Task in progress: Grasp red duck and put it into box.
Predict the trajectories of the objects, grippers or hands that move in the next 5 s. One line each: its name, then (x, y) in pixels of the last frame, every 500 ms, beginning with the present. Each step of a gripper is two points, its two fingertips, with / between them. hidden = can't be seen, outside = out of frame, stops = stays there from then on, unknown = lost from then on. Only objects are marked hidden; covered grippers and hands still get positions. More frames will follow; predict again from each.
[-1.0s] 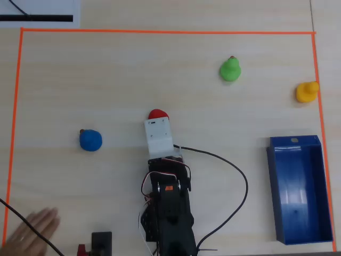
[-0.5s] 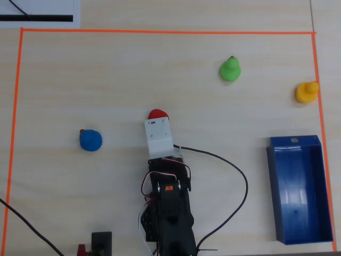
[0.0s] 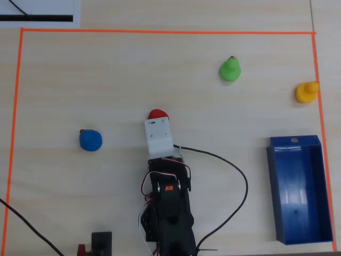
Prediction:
gripper: (165, 159)/(164, 159) (165, 159)/(164, 159) (165, 159)/(164, 159) (165, 159)/(164, 159) (165, 159)/(160, 160) (164, 154)/(164, 154) (164, 120)/(151, 121) (168, 123)/(153, 124) (170, 118)/(154, 118) (170, 125)/(157, 124) (171, 123)/(161, 123)

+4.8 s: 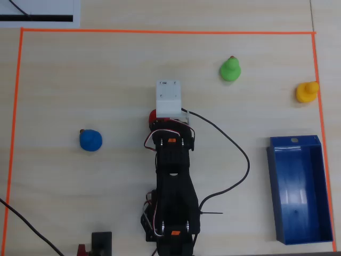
red duck: (159, 120) (167, 114) (215, 98) (279, 174) (306, 166) hidden hidden (285, 179) stops
gripper: (171, 122)/(158, 121) (174, 116)/(170, 116) (220, 106)/(217, 104) (278, 183)/(276, 179) (309, 176)/(307, 172) (305, 176)/(303, 170) (306, 177)/(304, 165) (264, 123)/(264, 123) (170, 142)/(170, 142) (166, 158)/(166, 158) (168, 158)/(168, 158)

